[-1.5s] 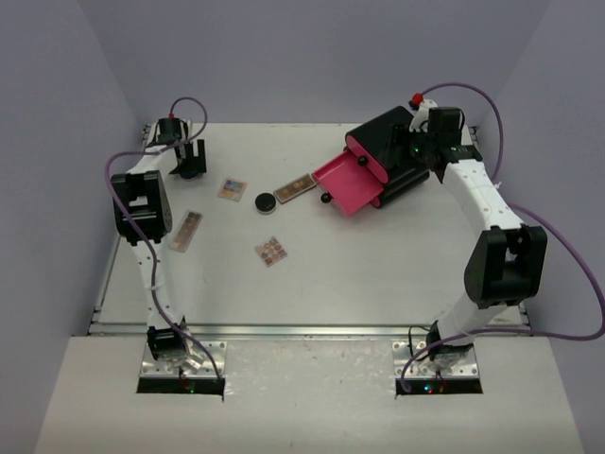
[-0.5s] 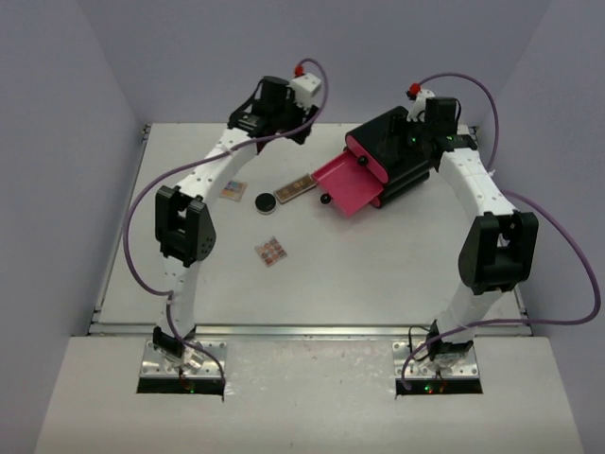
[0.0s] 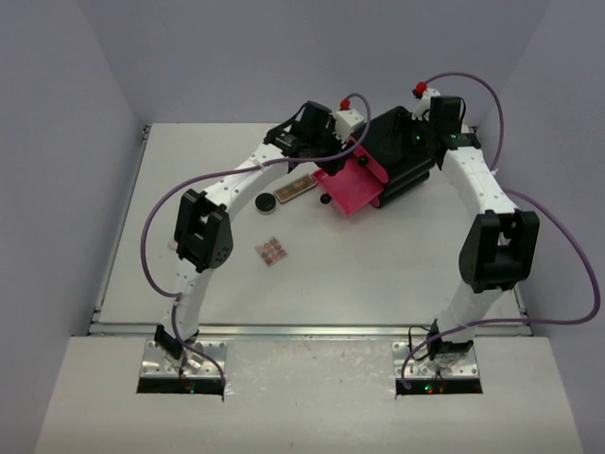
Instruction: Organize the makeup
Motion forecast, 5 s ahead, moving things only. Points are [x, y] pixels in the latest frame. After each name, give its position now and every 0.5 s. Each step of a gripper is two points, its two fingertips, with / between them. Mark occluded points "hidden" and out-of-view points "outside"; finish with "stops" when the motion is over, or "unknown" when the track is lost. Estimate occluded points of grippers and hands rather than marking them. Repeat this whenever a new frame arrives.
robot's left gripper: [332, 152]/[343, 167] [338, 171]/[349, 186] [335, 169]/[346, 186] [332, 164]/[348, 185] [330, 157]/[345, 179] [301, 139]/[319, 160] [253, 198]/[273, 217] [257, 199]/[276, 215] [262, 203]/[275, 212] [310, 154]/[321, 168] [341, 178]/[350, 192]

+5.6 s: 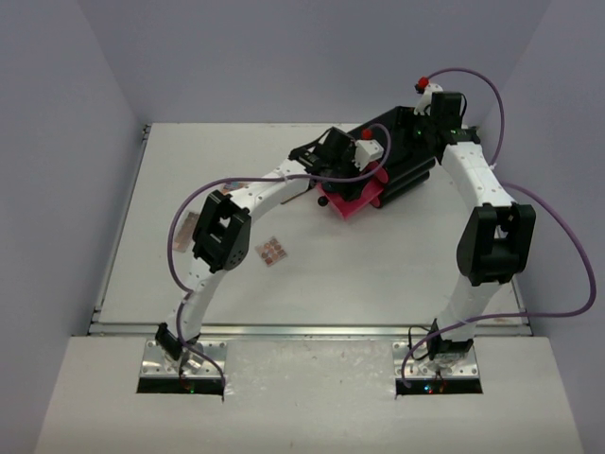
black round powder jar: [350, 192] [348, 195] [347, 194] [345, 194] [345, 194] [345, 194] [345, 194] [340, 197] [345, 189] [361, 178] hidden
pink drawer with black knob: [346, 184] [346, 184] [346, 184] [346, 184] [346, 184] [346, 184] [346, 184] [346, 184] [354, 179] [371, 168] [382, 162]
robot's left gripper: [350, 181]/[359, 195] [346, 179]/[359, 199] [345, 177]/[359, 199] [339, 160]/[353, 185] [289, 201]/[300, 214] [306, 198]/[319, 213] [314, 204]/[325, 216] [320, 203]/[325, 208] [325, 192]/[330, 196] [341, 180]/[346, 184] [358, 171]/[364, 176]

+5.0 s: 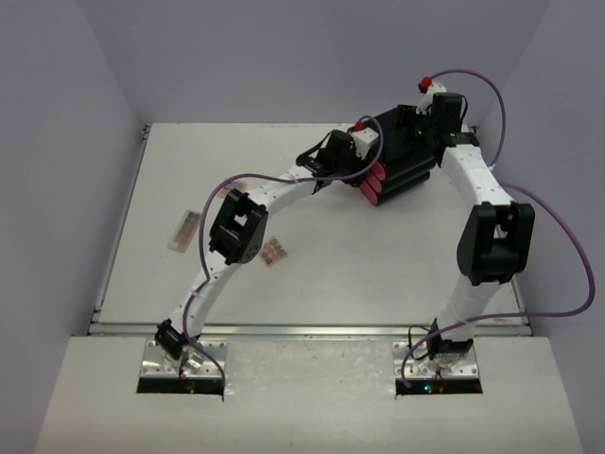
pink drawer with black knob: [380, 172] [380, 172] [380, 172] [380, 172] [380, 172] [380, 172] [380, 172] [377, 174] [369, 177] [359, 182] [352, 186]
robot's left gripper: [358, 171]/[365, 177] [353, 174]/[367, 185] [356, 179]/[365, 187] [357, 180]/[362, 185] [352, 180]/[361, 189] [352, 182]/[361, 192] [355, 173]/[361, 180] [357, 176]/[362, 182] [357, 178]/[360, 182] [333, 191]/[337, 196] [328, 195]/[332, 199]

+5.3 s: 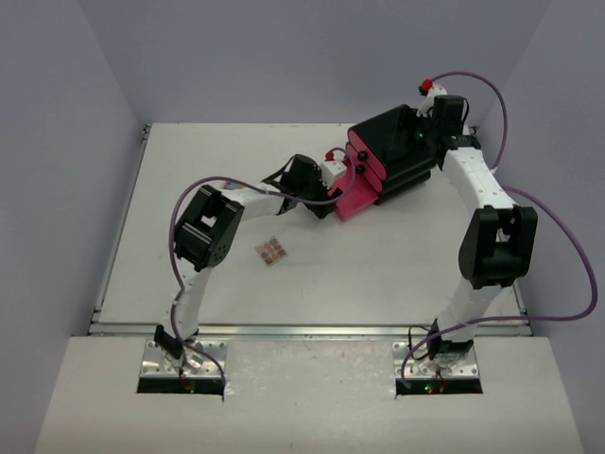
colorful square eyeshadow palette: [232, 189] [232, 189] [232, 189] [232, 189] [232, 189] [232, 189] [232, 189] [234, 184] [247, 178] [287, 177] [326, 176]
robot's left gripper: [320, 192]/[333, 209] [310, 163]/[329, 186] [183, 149]/[214, 161] [202, 182]/[229, 192] [219, 187]/[244, 197] [226, 188]/[241, 194] [227, 187]/[243, 193] [229, 188]/[245, 194] [237, 165]/[253, 173] [317, 153]/[329, 168] [323, 169]/[333, 183]
robot's right gripper: [388, 140]/[411, 141] [385, 143]/[407, 145] [387, 157]/[410, 159] [382, 169]/[405, 170] [381, 171]/[405, 172] [380, 174]/[404, 175] [380, 175]/[404, 176] [380, 174]/[403, 175] [376, 165]/[400, 168] [374, 168]/[397, 170] [377, 165]/[402, 166]

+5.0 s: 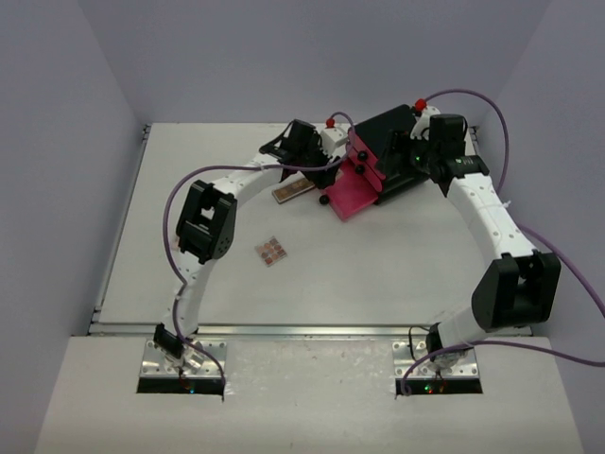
colorful square eyeshadow palette: [329, 176] [335, 179] [338, 184] [338, 184] [338, 184] [338, 184] [338, 184] [338, 184] hidden hidden hidden
robot's left gripper: [323, 167]/[334, 182] [331, 172]/[341, 186] [333, 170]/[349, 191] [325, 159]/[341, 183] [287, 191]/[302, 218] [258, 241]/[272, 266] [268, 242]/[279, 264] [272, 243]/[281, 258] [331, 163]/[342, 179] [345, 177]/[355, 193] [342, 187]/[352, 202]

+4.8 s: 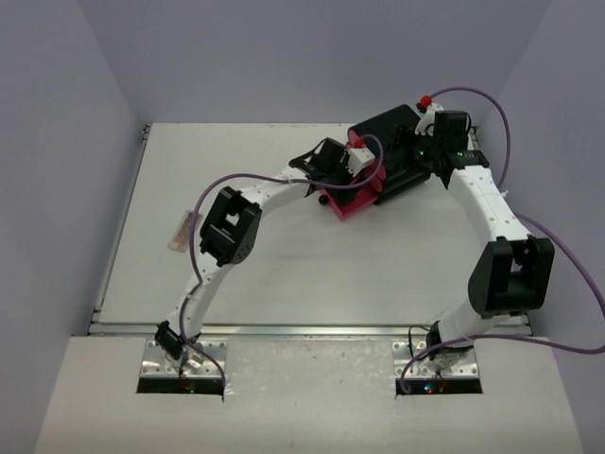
long pink eyeshadow palette: [185, 231] [185, 231] [185, 231] [185, 231] [185, 231] [185, 231] [193, 226] [258, 192] [316, 171] [327, 180] [328, 184]
robot's left gripper: [343, 183]/[354, 198] [343, 184]/[357, 205] [338, 176]/[353, 200] [274, 153]/[295, 174] [175, 218]/[203, 228] [173, 234]/[198, 241] [186, 230]/[199, 233] [249, 178]/[259, 186] [318, 174]/[325, 185] [323, 186]/[330, 197] [330, 161]/[339, 171]
robot's right gripper: [380, 160]/[405, 162] [382, 159]/[407, 162] [381, 159]/[406, 162] [379, 159]/[403, 161] [377, 161]/[401, 162] [377, 162]/[401, 163] [378, 162]/[402, 163] [379, 163]/[403, 164] [381, 166]/[406, 167] [381, 166]/[405, 168] [353, 196]/[365, 199]

